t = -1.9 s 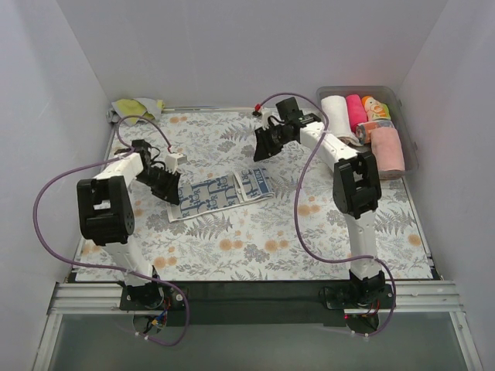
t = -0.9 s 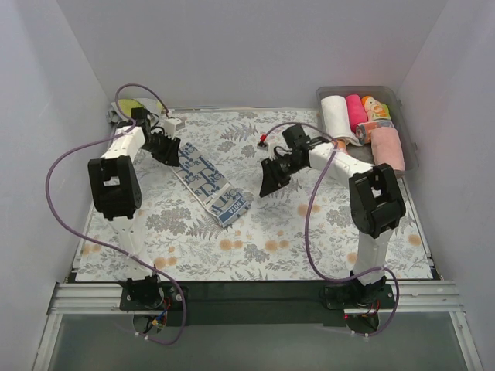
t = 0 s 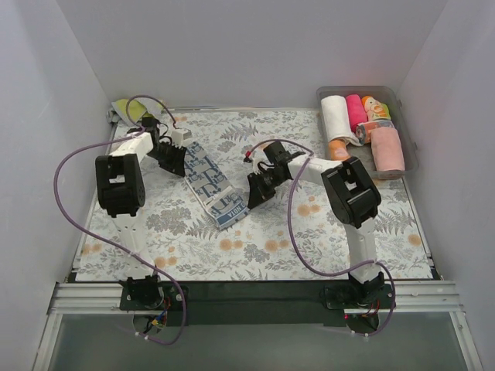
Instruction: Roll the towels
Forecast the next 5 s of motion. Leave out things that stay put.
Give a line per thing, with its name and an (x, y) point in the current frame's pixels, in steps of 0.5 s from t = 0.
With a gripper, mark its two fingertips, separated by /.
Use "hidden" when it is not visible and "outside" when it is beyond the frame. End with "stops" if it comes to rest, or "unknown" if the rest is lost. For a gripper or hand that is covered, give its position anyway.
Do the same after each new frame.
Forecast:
blue and white patterned towel: (213, 185) (222, 187) stops
robot's left gripper: (188, 175)/(191, 174) (210, 166)/(214, 164) (178, 161)/(188, 160) (207, 215)/(215, 227) (222, 230)/(225, 243) (227, 237)/(228, 238) (229, 238)/(229, 238) (229, 227)/(229, 227) (228, 225)/(228, 225) (225, 222)/(227, 221) (198, 211)/(202, 213)
robot's right gripper: (248, 209)/(249, 208) (253, 221)/(254, 220) (222, 190)/(226, 188) (227, 219)/(230, 219) (229, 219)/(229, 219) (232, 221)/(233, 221) (259, 192)/(265, 188) (249, 216)/(251, 203) (234, 232)/(233, 220) (232, 225)/(232, 225) (234, 225)/(234, 225)

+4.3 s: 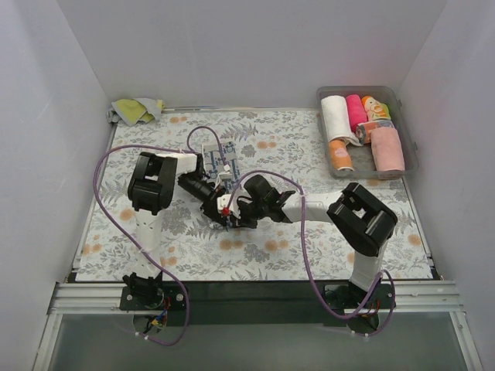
robot's left gripper: (227, 224)/(228, 223) (205, 209)/(207, 209) (208, 223)/(213, 236) (227, 226)/(229, 238) (225, 233)/(225, 235) (227, 229)/(227, 229) (229, 225)/(230, 225) (228, 227)/(228, 226) (224, 226)/(227, 224) (196, 204)/(201, 207) (217, 224)/(221, 241)
robot's right gripper: (232, 226)/(232, 226) (234, 225)/(234, 225) (231, 225)/(231, 225) (232, 226)/(232, 226) (232, 225)/(232, 225) (253, 197)/(258, 196) (247, 210)/(250, 198) (236, 229)/(235, 214) (234, 226)/(234, 226) stops

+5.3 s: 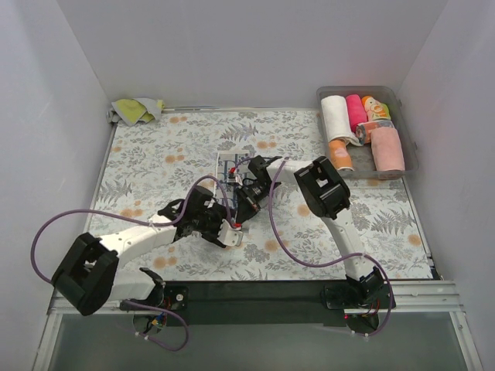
blue and white patterned towel: (233, 190) (233, 190) (232, 191) (233, 192) (236, 196) (239, 200) (239, 201) (238, 203) (237, 205) (235, 207) (240, 212)
robot's left gripper: (226, 225)/(228, 239) (228, 232)/(228, 234) (230, 222)/(231, 223) (230, 222)/(231, 221) (214, 211)/(218, 211) (213, 220)/(220, 235) (232, 234)/(234, 243) (234, 237)/(235, 239) (236, 229)/(237, 229) (233, 231)/(235, 230) (202, 201)/(210, 203)
robot's right gripper: (236, 226)/(236, 226) (242, 219)/(244, 220) (260, 202)/(267, 190) (238, 224)/(237, 213) (243, 226)/(243, 225) (243, 230)/(243, 230) (242, 231)/(242, 231) (263, 201)/(269, 197) (255, 223)/(258, 206) (244, 228)/(244, 227) (250, 233)/(250, 233)

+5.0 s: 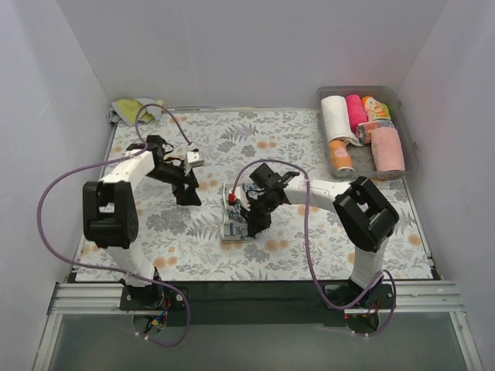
robot's left gripper: (199, 198)/(208, 201) (223, 225)/(228, 247) (234, 234)/(235, 238) (235, 239)/(235, 241) (236, 231)/(237, 231) (232, 230)/(237, 227) (194, 189)/(208, 197) (217, 220)/(226, 238) (234, 227)/(237, 239) (237, 233)/(237, 235) (240, 226)/(241, 226)
robot's right gripper: (249, 233)/(249, 233) (245, 232)/(245, 232) (246, 232)/(246, 231) (270, 194)/(275, 187) (250, 232)/(251, 216) (245, 229)/(245, 228) (245, 230)/(245, 230) (244, 228)/(244, 228) (244, 229)/(244, 229) (252, 214)/(257, 211) (265, 215)/(270, 200)

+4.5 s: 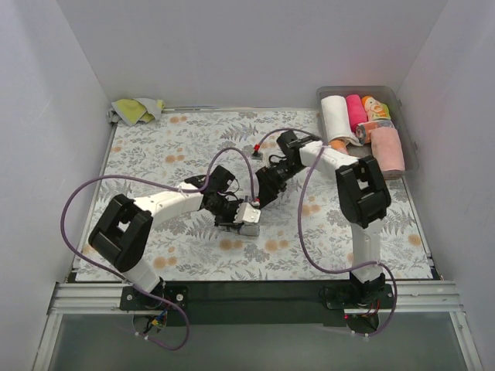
robot's left gripper: (237, 233)/(238, 235) (240, 225)/(241, 225) (241, 221)/(242, 221) (216, 199)/(223, 199) (222, 223)/(228, 240) (234, 229)/(235, 236) (234, 230)/(235, 234) (239, 223)/(241, 224) (240, 224)/(242, 223) (214, 206)/(220, 204) (222, 213)/(230, 230)
robot's right gripper: (258, 207)/(263, 201) (261, 220)/(264, 204) (245, 223)/(245, 221) (248, 226)/(248, 225) (245, 225)/(246, 225) (246, 230)/(246, 230) (271, 191)/(274, 189) (261, 209)/(263, 199) (247, 222)/(247, 215) (246, 216)/(246, 215) (246, 215)/(246, 214)

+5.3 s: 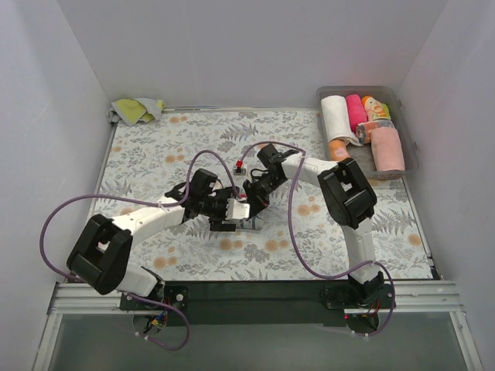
blue and white patterned towel: (244, 219) (248, 220) (251, 222) (250, 225) (248, 228) (246, 230) (241, 230) (261, 219) (320, 137) (333, 142) (347, 147)
robot's left gripper: (231, 214)/(238, 230) (237, 223)/(240, 228) (239, 227)/(242, 229) (240, 231)/(242, 231) (236, 234)/(239, 233) (234, 234)/(237, 233) (229, 232)/(234, 229) (216, 203)/(227, 202) (212, 166)/(228, 169) (212, 163)/(228, 165) (207, 168)/(225, 168)
robot's right gripper: (245, 219)/(245, 219) (251, 215)/(253, 212) (276, 195)/(280, 187) (256, 231)/(257, 219) (250, 236)/(250, 223) (247, 237)/(248, 225) (245, 236)/(244, 227) (261, 225)/(263, 218) (312, 154)/(317, 151) (365, 144)/(372, 143) (356, 165)/(362, 165)

